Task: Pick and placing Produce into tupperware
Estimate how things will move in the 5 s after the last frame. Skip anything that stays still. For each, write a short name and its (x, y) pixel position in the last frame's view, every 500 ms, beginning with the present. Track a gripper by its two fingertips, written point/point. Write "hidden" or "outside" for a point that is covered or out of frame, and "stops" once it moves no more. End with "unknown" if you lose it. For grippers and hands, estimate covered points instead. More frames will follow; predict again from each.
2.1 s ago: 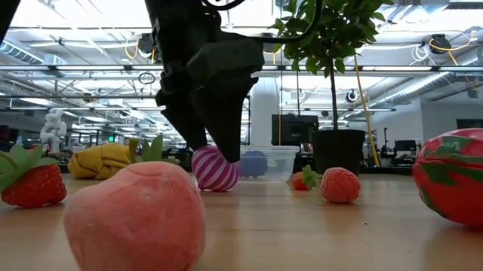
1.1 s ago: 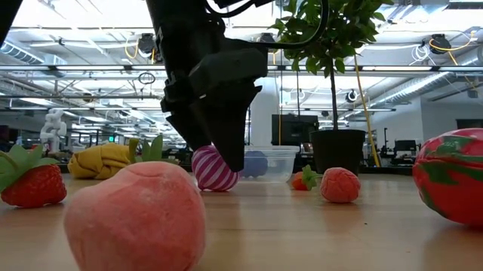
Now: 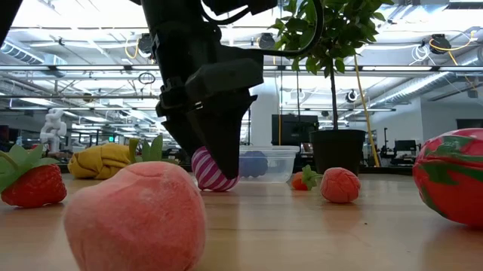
purple striped plush onion: (216, 169) (216, 169) (215, 168) (215, 168) (214, 154) (214, 128) (215, 108) (223, 124) (225, 142) (219, 148) (219, 149)
robot's left gripper: (205, 169)/(233, 177) (207, 167)/(234, 176) (211, 168)/(229, 174) (210, 169)/(228, 175) (212, 139)/(230, 137) (211, 82)/(224, 84) (217, 114)/(227, 118) (222, 125)/(233, 129) (225, 141)/(235, 146) (217, 147)/(228, 152) (218, 150)/(229, 156)

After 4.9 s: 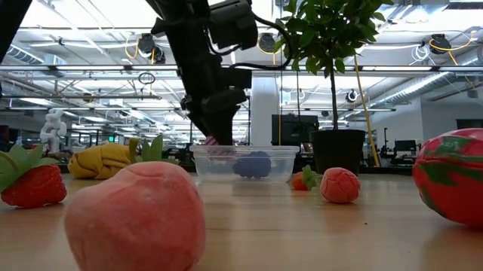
purple striped plush onion: (219, 148) (217, 156) (216, 164) stops
robot's left gripper: (219, 148)/(230, 154) (219, 154)/(230, 160) (219, 150)/(234, 158) (193, 101)/(205, 100) (114, 82)/(109, 51) (78, 110)/(98, 52) (40, 156)/(84, 131) (37, 194)/(80, 180) (50, 193)/(72, 181) (44, 194)/(87, 179) (52, 192)/(87, 180)

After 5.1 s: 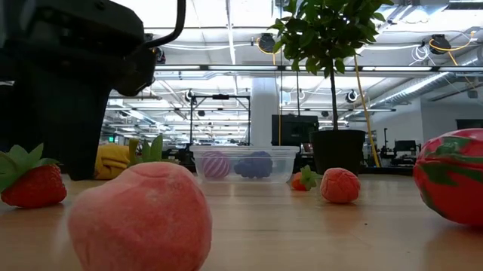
large plush strawberry: (30, 180) (30, 180) (30, 180) (28, 180) (23, 180) (21, 180) (19, 180) (18, 180) (16, 180) (16, 180) (10, 180)
robot's left gripper: (50, 192)/(84, 179) (40, 194)/(81, 180) (30, 204)/(75, 194) (34, 204)/(78, 197) (38, 203)/(63, 201) (39, 202)/(58, 201) (39, 201)/(56, 200) (55, 188)/(73, 185) (40, 186)/(57, 184) (47, 185)/(59, 184) (27, 187)/(27, 187)

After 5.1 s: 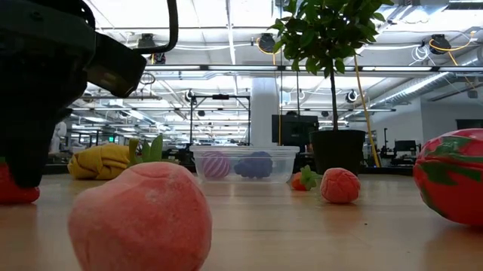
large plush strawberry: (9, 180) (6, 180) (4, 181) (3, 179) (3, 179) (3, 179) (40, 157) (86, 129) (132, 100) (186, 95) (227, 93)
robot's left gripper: (31, 187)/(31, 187) (5, 189)/outside (10, 190)/outside outside outside outside outside (34, 183)/(30, 183) (128, 121)/(129, 121) (190, 107)/(194, 109) (230, 105)/(236, 105)

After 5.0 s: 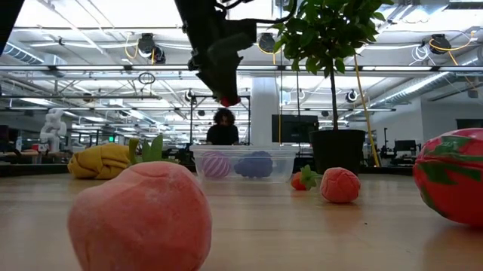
large plush strawberry: (227, 93) (233, 138) (234, 147) (234, 157) (236, 165) (237, 169) stops
robot's left gripper: (230, 105)/(236, 105) (236, 144)/(242, 146) (232, 150)/(238, 153) (232, 151)/(238, 153) (231, 150)/(240, 153) (224, 93)/(229, 88) (216, 76)/(215, 61) (233, 115)/(239, 107) (259, 113)/(272, 100) (272, 113)/(291, 98) (283, 128)/(309, 114)

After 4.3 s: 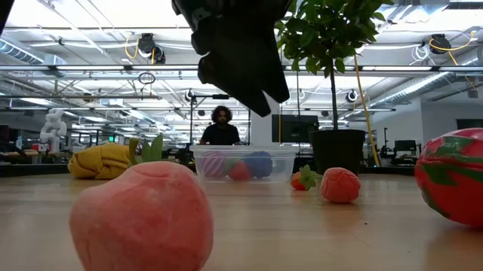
robot's left gripper: (268, 113)/(284, 100) (272, 115)/(294, 99) (289, 146)/(314, 138) (298, 139)/(306, 144) (301, 135)/(305, 146) (307, 167)/(304, 190) (306, 175)/(303, 196) (305, 178)/(302, 197) (304, 179)/(302, 198) (304, 183)/(302, 196) (303, 186)/(302, 194)

